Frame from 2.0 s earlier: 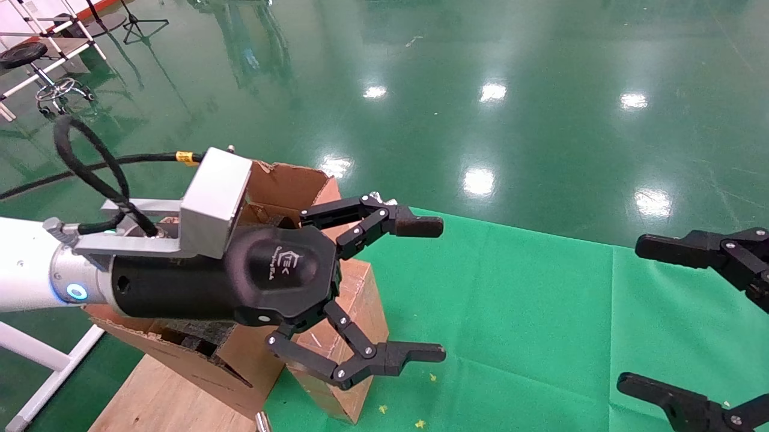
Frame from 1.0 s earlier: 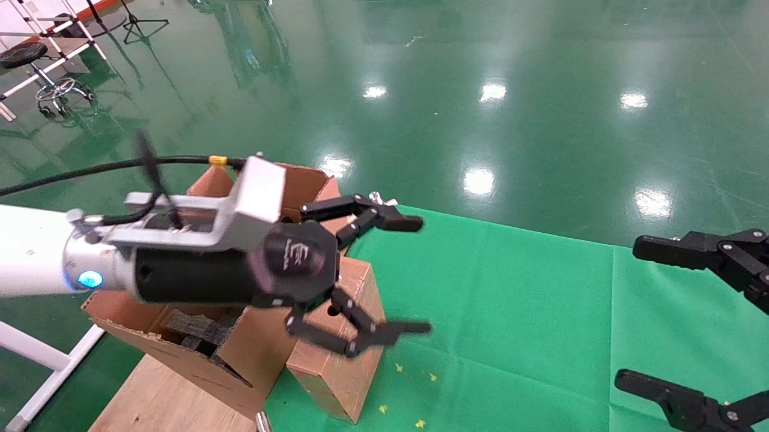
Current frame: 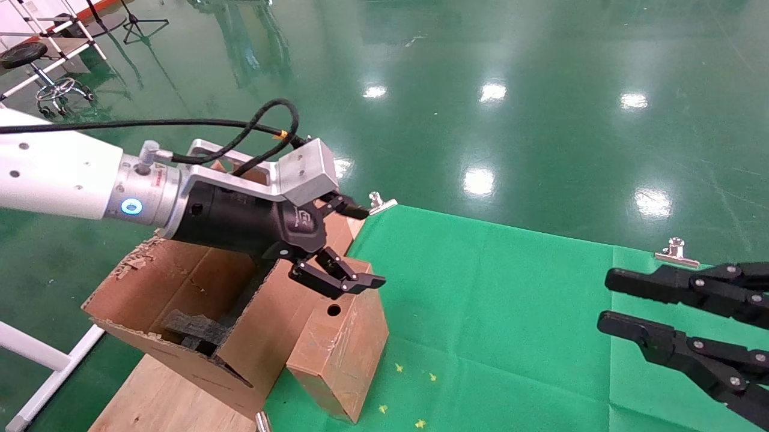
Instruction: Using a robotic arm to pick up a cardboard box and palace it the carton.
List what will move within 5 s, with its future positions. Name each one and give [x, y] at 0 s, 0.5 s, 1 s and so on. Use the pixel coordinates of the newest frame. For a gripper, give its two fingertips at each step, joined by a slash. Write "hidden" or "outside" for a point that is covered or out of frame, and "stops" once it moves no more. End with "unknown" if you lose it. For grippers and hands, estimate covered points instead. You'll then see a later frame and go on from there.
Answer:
small brown cardboard box: [339, 340] [339, 340] [339, 340] [339, 340] [339, 340] [336, 340] [329, 341] [311, 201] [189, 179] [175, 216] [185, 247]
robot's left gripper: [382, 275]/[375, 217] [358, 281]/[338, 240] [360, 310]/[334, 274] [359, 328]/[335, 289] [359, 333]/[337, 292] [359, 332]/[338, 294] [358, 319]/[345, 293] [336, 207]/[329, 196] [215, 130]/[207, 122] [184, 176]/[176, 170] [197, 207]/[189, 203]
robot's right gripper: [723, 371]/[729, 312] [718, 347]/[720, 330] [718, 341]/[719, 335] [718, 341]/[719, 335] [718, 341]/[719, 334] [719, 354]/[722, 323] [731, 387]/[738, 302] [751, 417]/[758, 288] [758, 426]/[765, 285] stops

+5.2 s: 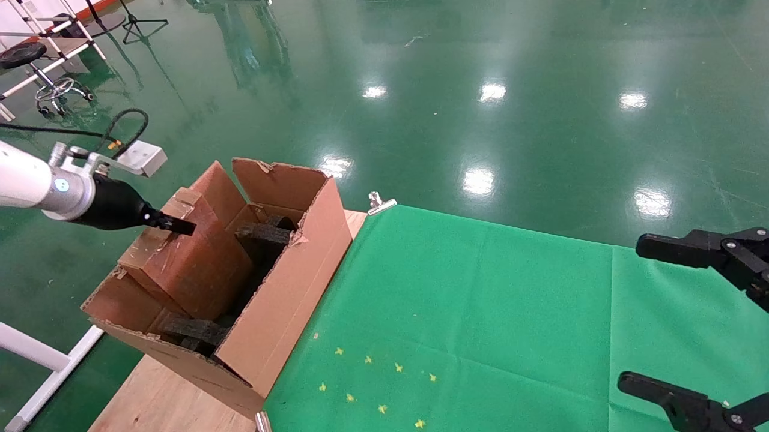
small brown cardboard box: [187, 258] [192, 274] [202, 283] [203, 284] [225, 296] [238, 304] [238, 304] [238, 304] hidden hidden hidden
robot's left gripper: [194, 219]/[185, 215] [196, 246]/[189, 242] [210, 266]/[203, 262] [215, 267]/[208, 263] [216, 245]/[200, 236] [245, 205]/[220, 185] [257, 204]/[231, 179] [310, 212]/[287, 184] [366, 225]/[347, 189] [411, 254]/[397, 199] [437, 323]/[434, 229]

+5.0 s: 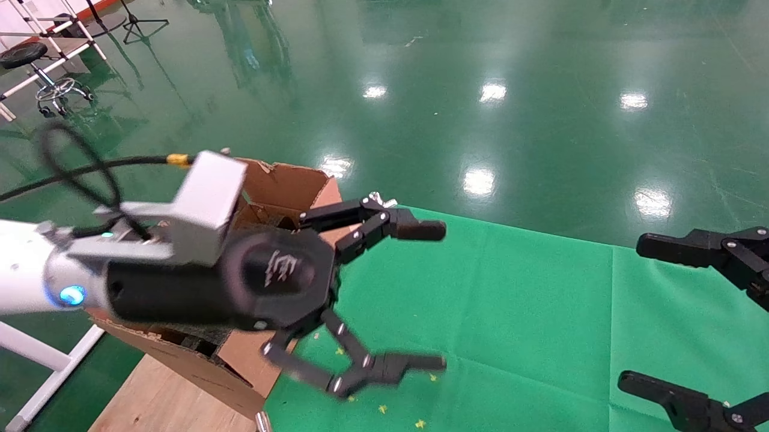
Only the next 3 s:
robot's left gripper: [437, 323]/[434, 229] [438, 355]/[440, 243] [438, 345]/[438, 239] stops

